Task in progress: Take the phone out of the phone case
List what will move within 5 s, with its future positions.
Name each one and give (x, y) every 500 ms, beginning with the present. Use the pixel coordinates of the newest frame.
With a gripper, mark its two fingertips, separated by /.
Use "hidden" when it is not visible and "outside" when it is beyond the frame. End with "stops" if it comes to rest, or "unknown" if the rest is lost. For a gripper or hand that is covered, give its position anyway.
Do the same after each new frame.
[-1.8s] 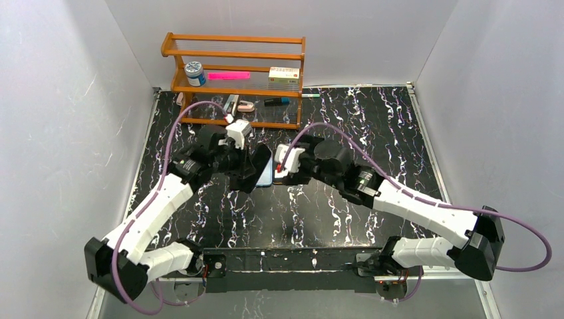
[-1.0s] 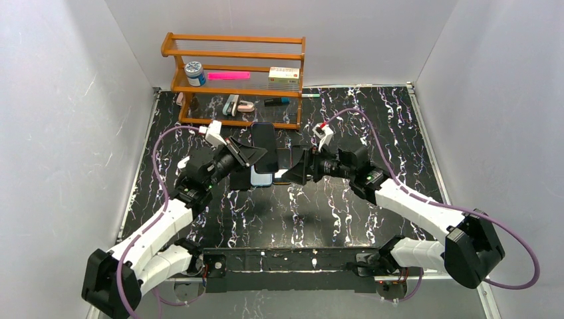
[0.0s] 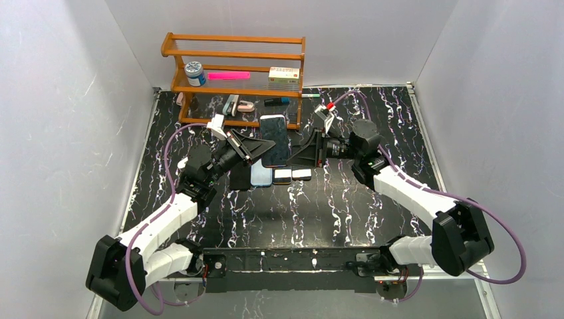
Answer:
dark phone with purple edges: (275, 140) (276, 139) (277, 136) (274, 131) (276, 133) (278, 135) (284, 141) (282, 144) (283, 142) (275, 129) (269, 124)
black phone case: (275, 140) (276, 139) (277, 136) (274, 131) (276, 133) (278, 135) (284, 141) (282, 144) (283, 142) (275, 129) (269, 124)
left gripper: (276, 143)/(272, 145) (278, 141)/(274, 145) (278, 136)/(274, 139) (275, 132)/(272, 136) (278, 136)/(275, 139) (280, 138)/(276, 141) (274, 127)/(272, 130) (278, 131)/(275, 134) (283, 132)/(278, 136) (271, 120)/(268, 124) (264, 115)/(260, 120)
right gripper: (291, 151)/(286, 163) (292, 149)/(289, 160) (293, 145)/(290, 160) (290, 145)/(290, 153) (293, 148)/(293, 152) (285, 139)/(288, 143) (289, 142)/(293, 145) (287, 143)/(291, 145) (286, 141)/(291, 144) (292, 145)/(293, 152) (288, 147)/(283, 155)

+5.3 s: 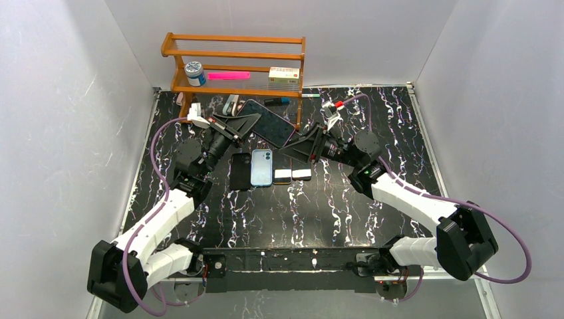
dark phone with purple edges: (267, 123) (266, 123) (266, 124) (269, 128) (271, 133) (271, 136) (271, 132) (275, 128) (283, 130) (287, 128) (289, 123)
black phone case: (267, 123) (266, 123) (266, 124) (269, 128) (271, 133) (271, 136) (271, 132) (275, 128) (283, 130) (287, 128) (289, 123)
left gripper: (261, 115)/(257, 119) (259, 115)/(256, 119) (259, 115)/(255, 120) (263, 120)/(259, 124) (265, 124)/(262, 128) (266, 126)/(263, 130) (267, 123)/(264, 126) (271, 120)/(267, 123) (279, 121)/(276, 124) (279, 130)/(276, 134) (279, 139)/(276, 143)
right gripper: (285, 145)/(279, 152) (283, 144)/(279, 149) (284, 144)/(279, 150) (290, 144)/(284, 154) (292, 143)/(291, 150) (292, 142)/(295, 146) (292, 141)/(295, 144) (289, 138)/(293, 141) (286, 139)/(290, 142) (288, 135)/(292, 139) (290, 131)/(293, 134)

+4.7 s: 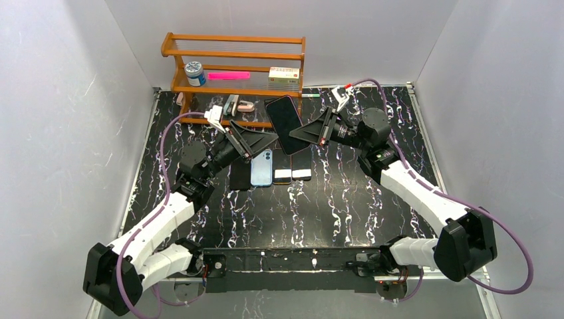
dark phone with purple edges: (288, 125) (289, 121) (290, 119) (291, 119) (295, 128) (319, 135) (327, 153) (320, 158) stops
black phone case: (288, 125) (289, 121) (290, 119) (291, 119) (281, 132) (233, 150) (214, 170) (215, 172) (217, 171) stops
left gripper: (278, 136)/(275, 140) (280, 142)/(277, 146) (282, 144)/(279, 149) (283, 139)/(282, 145) (272, 143)/(272, 149) (230, 154)/(226, 158) (216, 169)/(210, 171) (214, 172)/(208, 174) (214, 171)/(209, 174) (215, 168)/(210, 172) (224, 163)/(217, 175)
right gripper: (289, 133)/(293, 137) (290, 129)/(293, 132) (291, 127)/(294, 131) (291, 127)/(294, 131) (296, 136)/(299, 140) (317, 141)/(321, 145) (325, 157)/(330, 161) (319, 161)/(324, 165) (322, 162)/(328, 168) (328, 159)/(340, 170) (342, 155)/(348, 164)

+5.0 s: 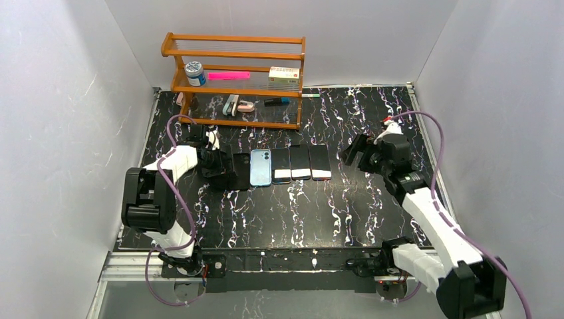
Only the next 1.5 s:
left gripper: (225, 163)/(218, 175) (212, 163)/(205, 174) (168, 120)/(187, 148) (139, 137)/(170, 163)
right gripper: (343, 155)/(348, 164) (366, 156)/(366, 169) (393, 140)/(389, 160) (397, 132)/(392, 154)

